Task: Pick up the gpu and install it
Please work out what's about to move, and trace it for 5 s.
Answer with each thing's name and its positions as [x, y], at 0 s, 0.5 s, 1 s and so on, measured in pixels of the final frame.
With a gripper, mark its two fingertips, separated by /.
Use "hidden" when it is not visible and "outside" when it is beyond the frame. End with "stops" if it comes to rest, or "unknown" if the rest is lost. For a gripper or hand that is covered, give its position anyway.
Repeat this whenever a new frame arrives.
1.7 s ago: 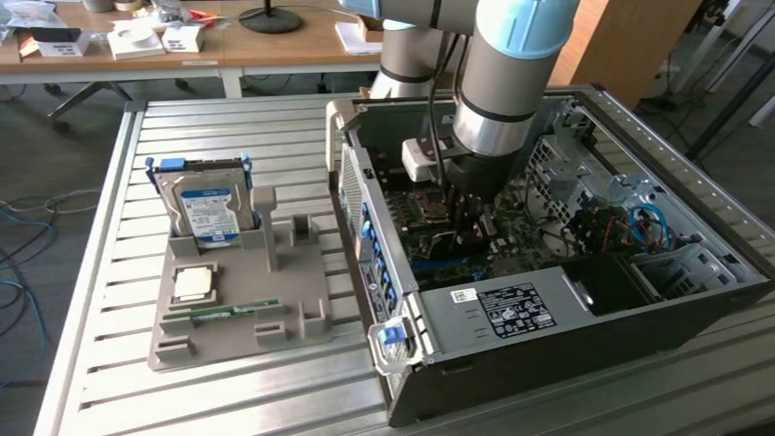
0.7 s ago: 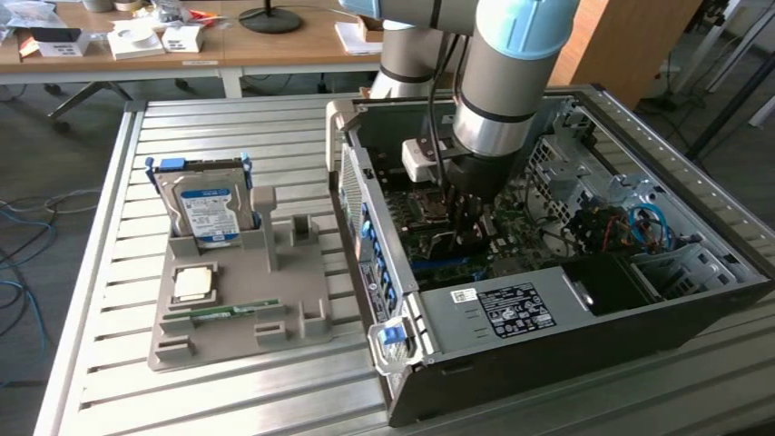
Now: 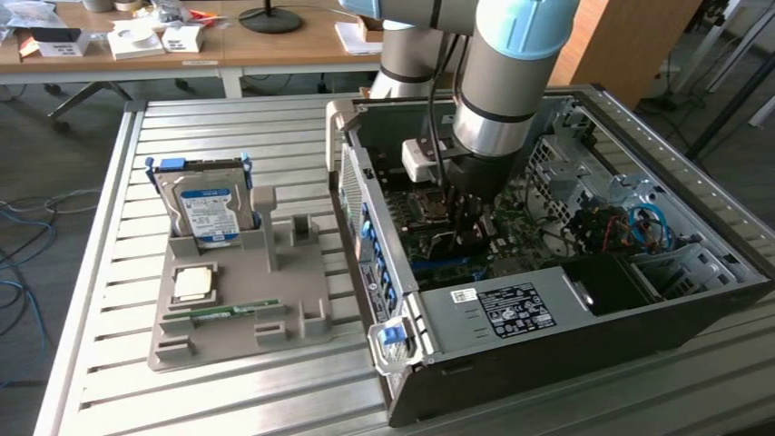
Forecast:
gripper: [451, 238]/[456, 247] [451, 236]/[457, 249] [451, 236]/[457, 249] [452, 231]/[459, 244] [454, 225]/[461, 238] [457, 217]/[464, 231] [460, 207]/[467, 221] [464, 197]/[471, 211] [466, 191]/[474, 204] stops

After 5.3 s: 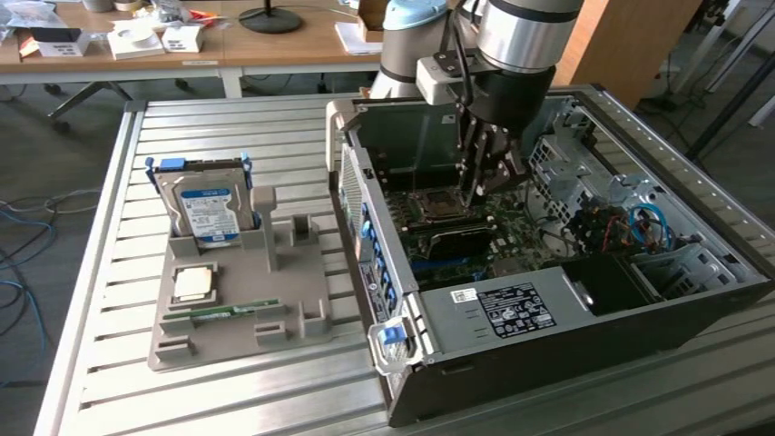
gripper: [467, 189]/[474, 202] [467, 189]/[474, 202] [470, 195]/[471, 197] [469, 196]/[469, 196] [465, 198]/[465, 198] [464, 203]/[464, 203] [462, 208]/[462, 208] [461, 213]/[461, 213] stops

